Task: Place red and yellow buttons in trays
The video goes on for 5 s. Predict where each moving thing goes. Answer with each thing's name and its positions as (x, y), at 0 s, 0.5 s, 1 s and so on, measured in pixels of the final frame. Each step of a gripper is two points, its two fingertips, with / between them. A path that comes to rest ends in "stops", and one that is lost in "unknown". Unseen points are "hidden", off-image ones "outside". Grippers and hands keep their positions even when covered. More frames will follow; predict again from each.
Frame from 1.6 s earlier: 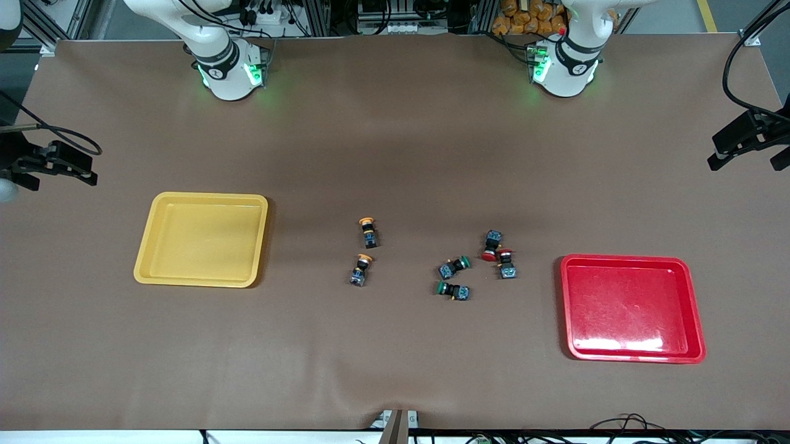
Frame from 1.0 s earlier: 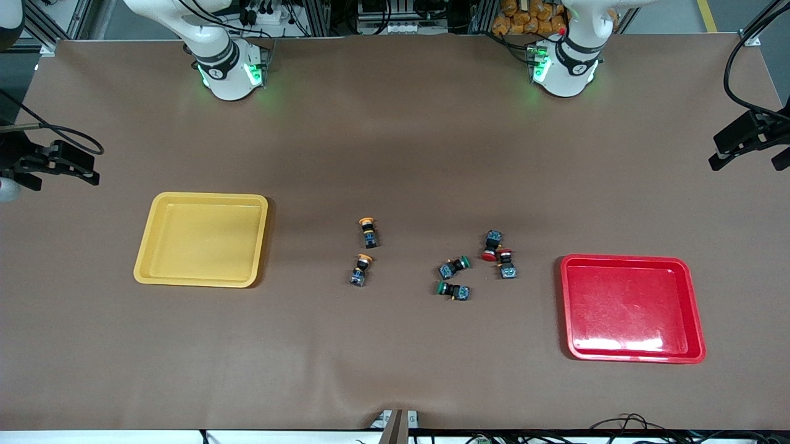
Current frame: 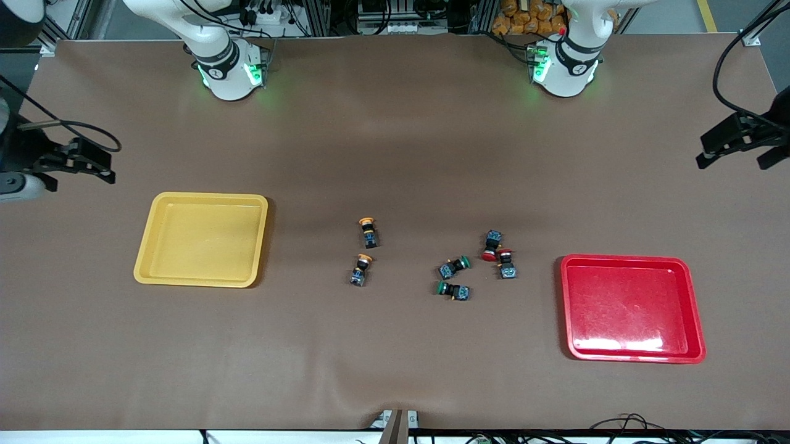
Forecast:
yellow push button: (368, 232) (368, 232) (368, 232) (368, 232) (368, 232) hidden hidden hidden (335, 216) (231, 214) (177, 231)
red push button: (506, 264) (506, 264) (506, 264) (506, 264) (506, 264) (506, 264) hidden hidden (506, 264) (527, 271) (568, 278)
robot's left gripper: (698, 165)/(754, 165) (666, 166)/(718, 166) (600, 203)/(645, 201) (537, 245)/(576, 240) (512, 271)/(547, 265) (514, 282)/(548, 277) (497, 278)/(530, 274) (486, 267)/(517, 265) (495, 270)/(517, 269) (502, 276)/(516, 274) (572, 289)/(588, 288)
robot's right gripper: (61, 186)/(114, 179) (88, 185)/(137, 179) (167, 177)/(212, 175) (262, 197)/(304, 192) (337, 219)/(373, 212) (348, 239)/(380, 233) (354, 236)/(383, 230) (363, 231)/(374, 229) (328, 206)/(341, 204) (229, 207)/(244, 205) (144, 227)/(158, 225)

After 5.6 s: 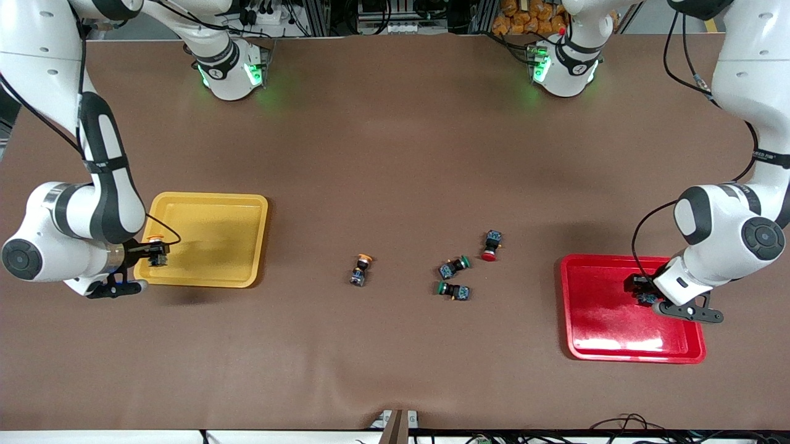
yellow push button: (157, 252) (178, 248) (178, 248) hidden (178, 248) stops
yellow push button: (360, 270) (360, 270) (360, 270) (360, 270) (360, 270) (360, 270) (360, 270) (359, 268) (323, 249) (261, 217) (224, 226)
robot's left gripper: (632, 296)/(648, 299) (637, 298)/(652, 301) (630, 298)/(657, 304) (622, 288)/(656, 295) (577, 246)/(615, 245) (510, 253)/(545, 248) (503, 262)/(537, 257) (486, 266)/(520, 261) (475, 253)/(508, 251) (476, 229)/(507, 234) (481, 231)/(512, 239)
robot's right gripper: (154, 250)/(166, 249) (174, 246)/(185, 245) (159, 244)/(188, 239) (206, 241)/(243, 241) (302, 231)/(339, 238) (340, 255)/(372, 261) (345, 265)/(373, 271) (355, 268)/(366, 271) (329, 251)/(341, 255) (255, 203)/(268, 206) (190, 217)/(203, 218)

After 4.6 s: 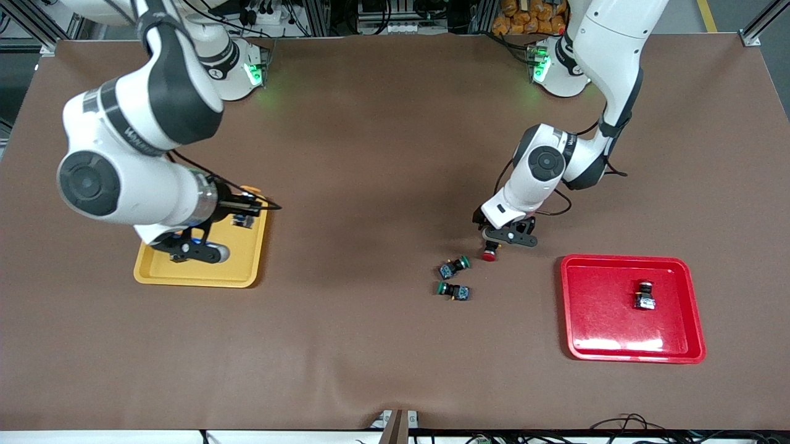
yellow push button: (247, 210) (217, 230) (199, 243) (207, 243) stops
red push button: (491, 245) (491, 246) (499, 252) (542, 274) (582, 292) (608, 304) stops
robot's left gripper: (480, 228)/(511, 235) (480, 232)/(511, 240) (491, 243)/(505, 247) (536, 266)/(551, 267) (605, 285)/(621, 285) (596, 297)/(610, 298) (592, 299)/(620, 300) (619, 271)/(657, 273) (647, 206)/(695, 211) (670, 154)/(723, 158) (674, 163)/(727, 167)
robot's right gripper: (243, 204)/(256, 207) (184, 223)/(196, 224) (198, 243)/(209, 242) (202, 242)/(212, 241) (191, 241)/(218, 238) (143, 229)/(178, 225) (82, 193)/(125, 186) (60, 184)/(106, 178) (56, 176)/(103, 170) (68, 175)/(116, 170) (65, 170)/(112, 164)

